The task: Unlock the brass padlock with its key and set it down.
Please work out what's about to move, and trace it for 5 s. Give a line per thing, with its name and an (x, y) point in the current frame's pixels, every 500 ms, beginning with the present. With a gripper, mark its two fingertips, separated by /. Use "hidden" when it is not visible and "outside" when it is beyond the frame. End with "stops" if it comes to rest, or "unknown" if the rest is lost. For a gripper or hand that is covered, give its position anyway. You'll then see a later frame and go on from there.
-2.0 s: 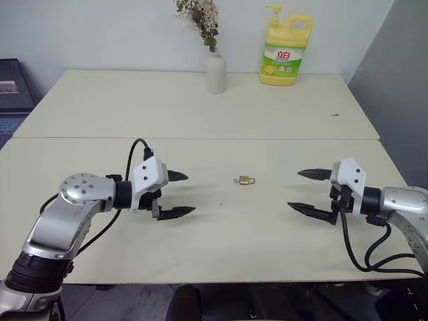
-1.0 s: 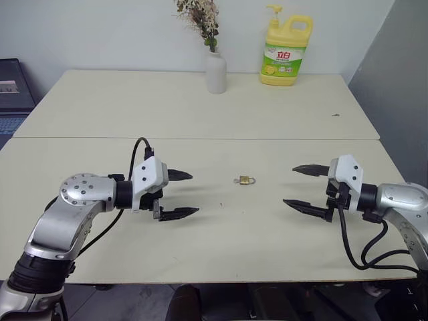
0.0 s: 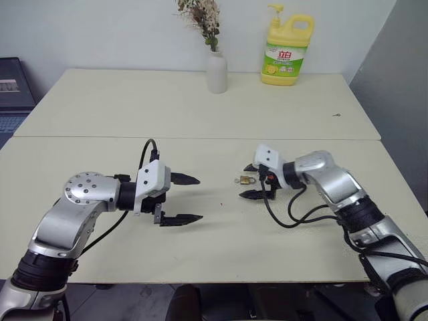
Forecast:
brass padlock: (247, 181) (247, 181) (247, 179) (253, 185) (262, 176) (266, 164) (260, 163) (257, 163) stops
small silver padlock key: (237, 181) (237, 181) (237, 179) (243, 186) (252, 176) (254, 163) (248, 161) (245, 162) (245, 162) (242, 160) (243, 159)
left gripper: (200, 183)/(203, 217) (199, 184)/(203, 218) (199, 183)/(203, 217) (199, 181)/(203, 214) (210, 168)/(216, 199) (224, 153)/(232, 182) (238, 153)/(243, 177) (244, 155)/(246, 165) (247, 160)/(248, 163) stops
right gripper: (243, 170)/(239, 195) (243, 170)/(239, 193) (243, 175)/(241, 184) (249, 181)/(247, 189) (258, 171)/(257, 181) (263, 157)/(261, 169) (257, 155)/(255, 168) (254, 156)/(253, 169) (253, 156)/(251, 169) stops

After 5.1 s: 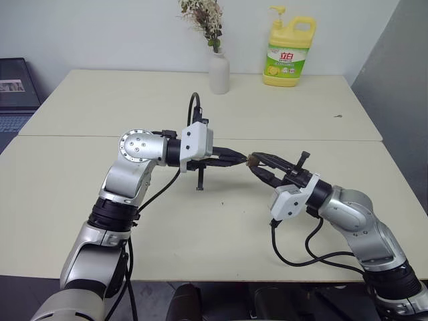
brass padlock: (255, 161) (256, 157) (256, 156) (256, 156) (255, 156) (252, 156) (245, 156) (246, 158) (246, 160) (245, 165) (243, 167)
left gripper: (247, 158)/(247, 160) (246, 156)/(247, 169) (246, 149)/(250, 169) (250, 148)/(254, 163) (255, 152)/(257, 159) (251, 152)/(253, 158) (242, 152)/(244, 157) (242, 153)/(244, 159) (242, 155)/(244, 162) (241, 160)/(243, 167) (240, 162)/(242, 168)
right gripper: (252, 154)/(249, 167) (252, 150)/(249, 162) (252, 149)/(249, 162) (252, 149)/(249, 163) (251, 148)/(248, 164) (257, 152)/(253, 166) (267, 157)/(263, 167) (255, 155)/(254, 157) (253, 157)/(252, 159) (253, 160)/(253, 163) (260, 164)/(259, 172)

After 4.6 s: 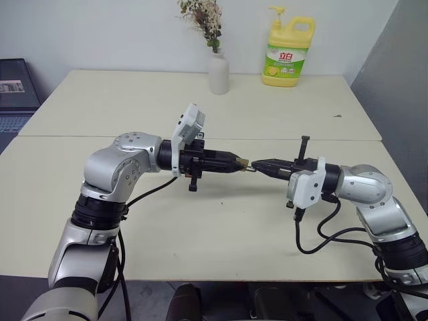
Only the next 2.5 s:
brass padlock: (245, 165) (243, 167) (241, 169) (235, 187) (227, 197) (222, 197)
left gripper: (241, 160)/(243, 167) (240, 162)/(242, 168) (238, 164)/(240, 170) (233, 181)/(235, 187) (228, 190)/(235, 200) (207, 171)/(218, 191)
right gripper: (251, 162)/(251, 165) (262, 165)/(261, 173) (273, 167)/(270, 181) (266, 181)/(262, 214) (258, 186)/(255, 225) (260, 188)/(257, 226)

